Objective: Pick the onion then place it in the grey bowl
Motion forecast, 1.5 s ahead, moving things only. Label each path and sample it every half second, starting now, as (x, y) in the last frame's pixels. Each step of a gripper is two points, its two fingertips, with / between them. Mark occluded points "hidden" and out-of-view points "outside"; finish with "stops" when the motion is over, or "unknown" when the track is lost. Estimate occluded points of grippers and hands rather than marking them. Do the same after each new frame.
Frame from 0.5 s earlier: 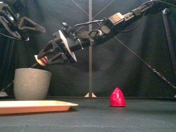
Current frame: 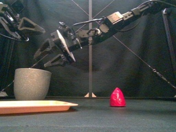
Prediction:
left gripper: (45, 31)/(44, 33) (44, 34)/(43, 36) (44, 35)/(43, 37) (45, 37)/(44, 39)
right gripper: (34, 58)/(45, 66) (66, 61)/(72, 65) (84, 41)/(86, 50) (102, 22)/(100, 34)

